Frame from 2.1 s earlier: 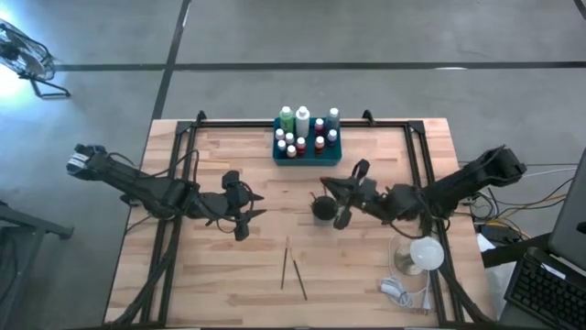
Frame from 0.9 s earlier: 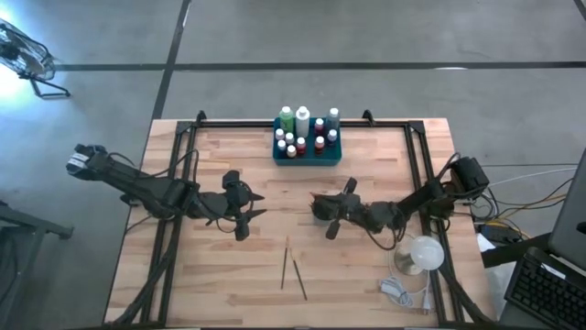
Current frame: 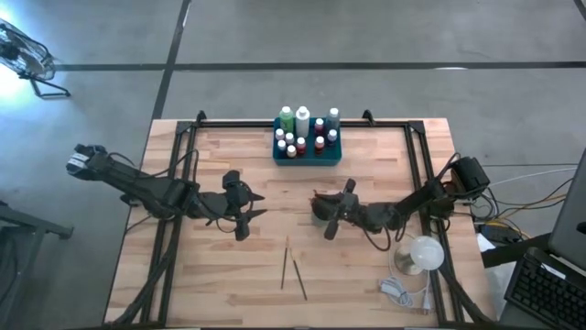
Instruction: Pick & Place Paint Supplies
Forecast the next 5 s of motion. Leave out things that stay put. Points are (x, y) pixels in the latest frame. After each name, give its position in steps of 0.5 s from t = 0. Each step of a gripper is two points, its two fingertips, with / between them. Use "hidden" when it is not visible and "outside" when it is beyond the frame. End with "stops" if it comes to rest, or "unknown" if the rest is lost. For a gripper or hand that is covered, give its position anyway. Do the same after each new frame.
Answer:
robot's left gripper: (264, 197)/(267, 208) (264, 197)/(267, 208) (265, 199)/(267, 210) (260, 200)/(264, 210) (266, 214)/(271, 223) (281, 222)/(288, 229) (281, 232)/(288, 237) (285, 232)/(293, 238) (283, 235)/(291, 241) (285, 234)/(289, 237) (287, 237)/(288, 237)
robot's right gripper: (313, 197)/(314, 195) (311, 196)/(314, 189) (320, 190)/(323, 181) (335, 188)/(337, 183) (348, 182)/(352, 175) (348, 186)/(352, 178) stops

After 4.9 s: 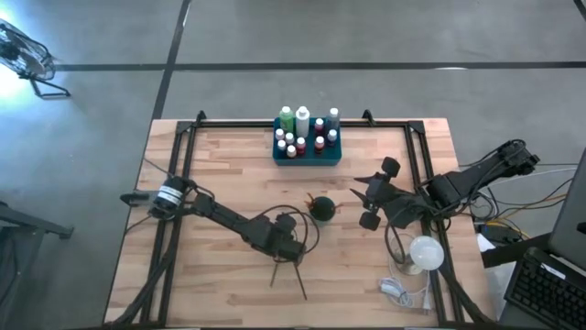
dark-handled paintbrush: (277, 261) (276, 260) (279, 242) (292, 226) (304, 210) (317, 194) (329, 200) (329, 202) (330, 206) (330, 209) (330, 211)
robot's left gripper: (287, 236)/(288, 237) (288, 235)/(289, 235) (295, 219)/(295, 219) (327, 206)/(327, 206) (334, 192)/(334, 192) (326, 179)/(326, 179) (339, 189)/(339, 189) (339, 189)/(339, 189) (339, 190)/(339, 192) (345, 191)/(346, 197) (304, 219)/(302, 226)
robot's right gripper: (351, 188)/(354, 180) (351, 188)/(354, 181) (359, 187)/(364, 179) (374, 176)/(378, 171) (378, 175)/(381, 170) (377, 178)/(383, 171) stops

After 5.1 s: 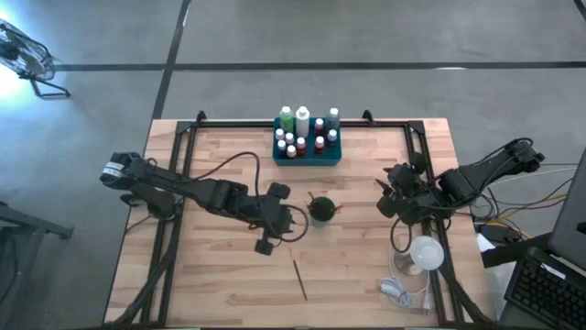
dark-handled paintbrush: (299, 275) (299, 275) (299, 275) (299, 275) (299, 275) (299, 275) (299, 275) (299, 275) (299, 275) (304, 272) (298, 263)
robot's left gripper: (296, 221)/(294, 229) (276, 237)/(271, 243) (287, 240)/(278, 246) (295, 244)/(286, 249) (292, 251)/(286, 254) (294, 255)/(288, 258) (295, 249)/(289, 252) (294, 245)/(287, 249) (293, 247)/(288, 250) (293, 249)/(292, 249) (286, 238)/(286, 239)
robot's right gripper: (376, 179)/(383, 170) (375, 179)/(381, 172) (375, 178)/(380, 173) (374, 179)/(381, 172) (375, 179)/(380, 173) (375, 179)/(379, 175) (374, 180)/(379, 174) (374, 180)/(379, 175) (375, 179)/(378, 176) (375, 180)/(378, 176) (372, 188)/(377, 182)

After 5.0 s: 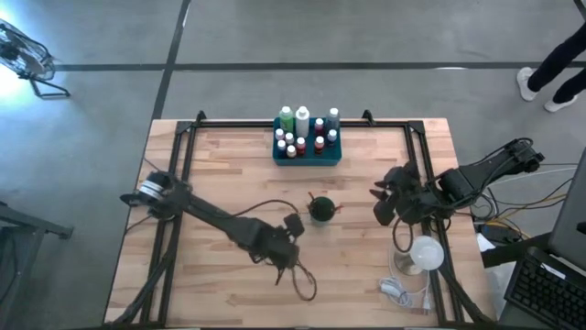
dark-handled paintbrush: (298, 262) (308, 234) (311, 236) (317, 233) (321, 231) (320, 224) (327, 199) (323, 194) (321, 200) stops
robot's left gripper: (286, 237)/(286, 237) (292, 213)/(292, 213) (297, 214)/(297, 214) (305, 211)/(305, 211) (309, 209)/(309, 209) (309, 208)/(308, 208) (293, 196)/(289, 202) (283, 206)/(283, 219) (275, 206)/(274, 217) stops
robot's right gripper: (371, 190)/(376, 184) (348, 207)/(348, 198) (322, 211)/(323, 204) (317, 218)/(317, 209) (311, 223)/(311, 213) (310, 218)/(310, 218) (318, 192)/(318, 192) (320, 183)/(320, 183) (318, 190)/(319, 189) (318, 195)/(319, 195) (316, 199)/(317, 198)

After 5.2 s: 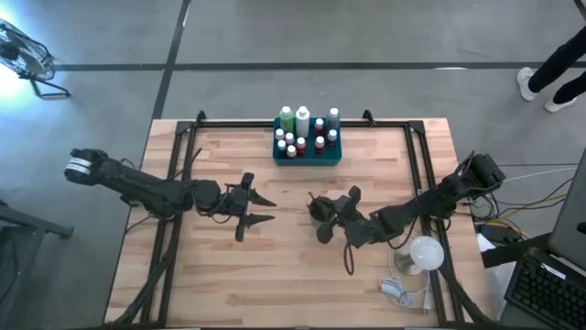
robot's left gripper: (276, 204)/(275, 215) (276, 203)/(275, 215) (276, 204)/(275, 215) (255, 199)/(253, 211) (229, 191)/(229, 191) (231, 199)/(231, 199) (233, 203)/(233, 204) stops
robot's right gripper: (316, 200)/(317, 199) (315, 202)/(320, 196) (322, 188)/(329, 179) (339, 197)/(341, 191) (350, 216)/(350, 216) (367, 219)/(367, 219) (372, 211)/(372, 211) (369, 217)/(369, 217) stops

